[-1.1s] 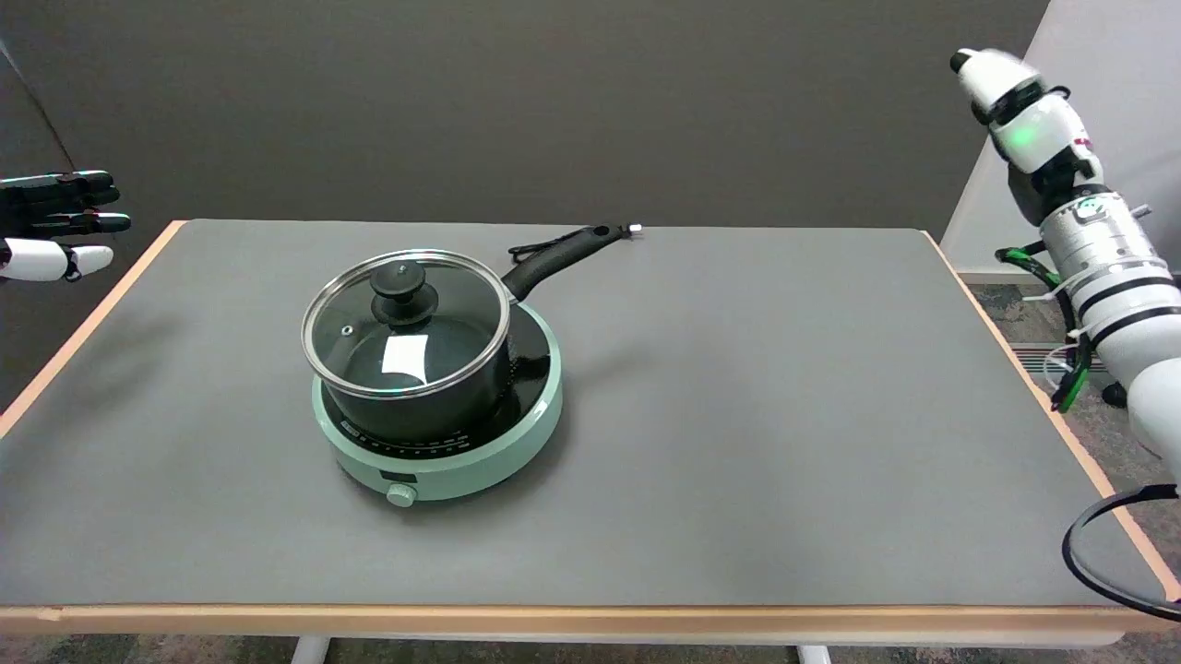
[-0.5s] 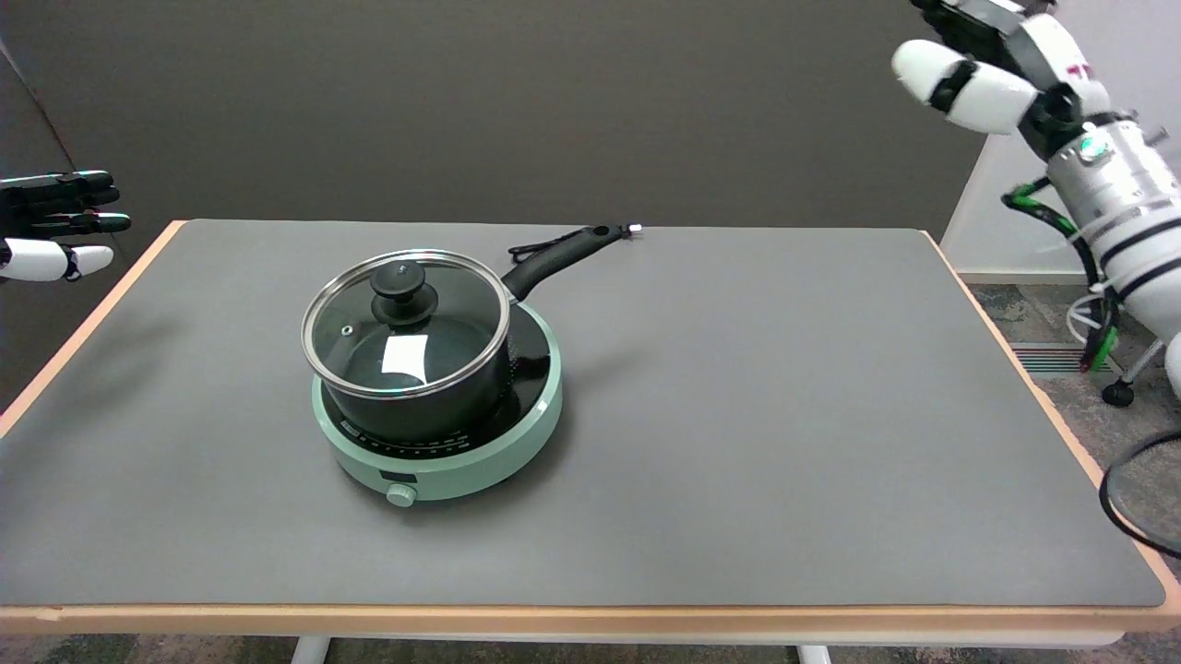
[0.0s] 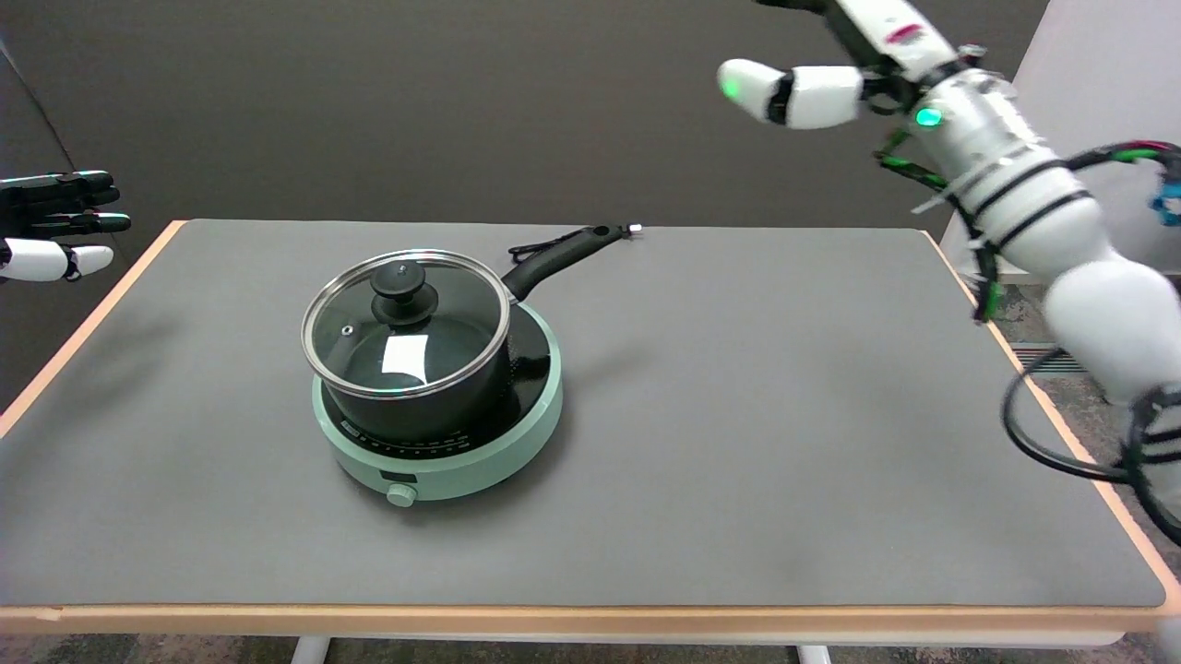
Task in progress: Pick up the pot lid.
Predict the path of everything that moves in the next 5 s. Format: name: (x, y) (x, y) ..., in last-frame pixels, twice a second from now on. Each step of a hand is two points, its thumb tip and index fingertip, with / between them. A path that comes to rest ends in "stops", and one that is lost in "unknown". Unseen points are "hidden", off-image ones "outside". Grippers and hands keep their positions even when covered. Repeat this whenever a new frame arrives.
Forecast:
right robot hand: (721, 76)/(723, 0) (583, 101)/(565, 0) (516, 140)/(487, 39) (449, 178)/(409, 78) (406, 220)/(353, 129) (377, 265)/(311, 187) (349, 309)/(270, 244) (348, 324)/(269, 267) (365, 321)/(295, 267) (382, 317)/(322, 267) (396, 319)/(336, 274)

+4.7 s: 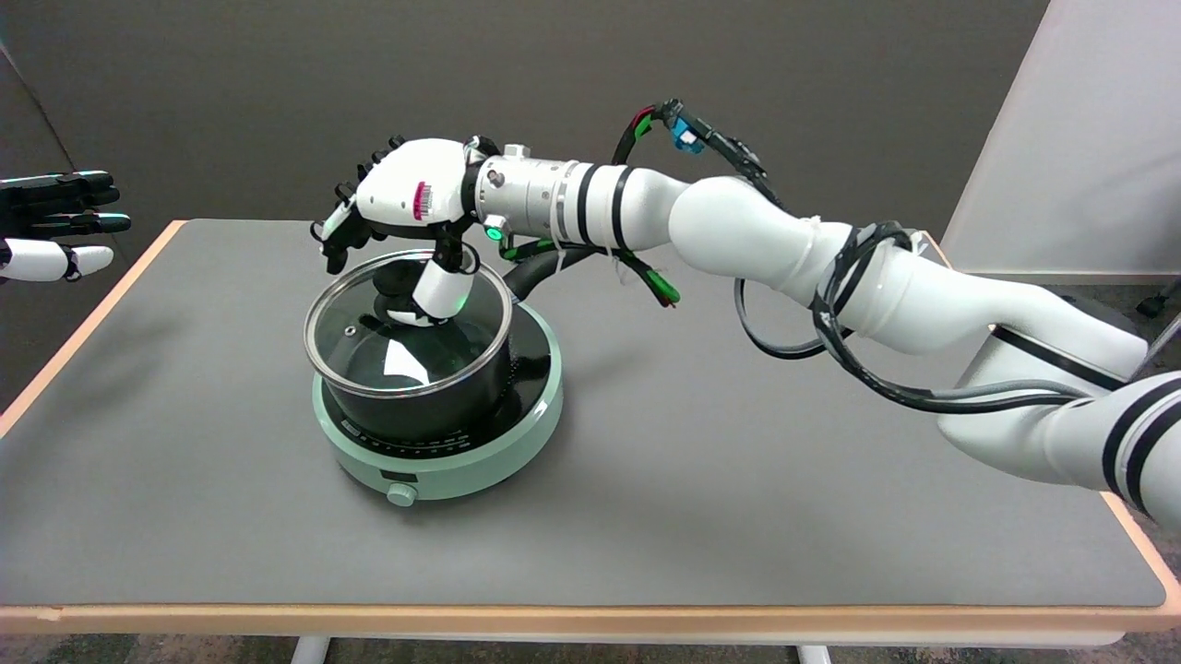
glass pot lid: (406, 323) (406, 323) (406, 323) (407, 323) (408, 323) (409, 324) (409, 324) (407, 315) (399, 290) (391, 251) (419, 177)
right robot hand: (389, 315)/(332, 267) (400, 321)/(338, 278) (410, 323)/(345, 285) (411, 320)/(359, 288) (410, 317)/(368, 290) (408, 316)/(369, 291) (406, 316)/(370, 293) (408, 307)/(370, 282) (419, 288)/(367, 255) (413, 253)/(364, 220) (445, 183)/(400, 140)

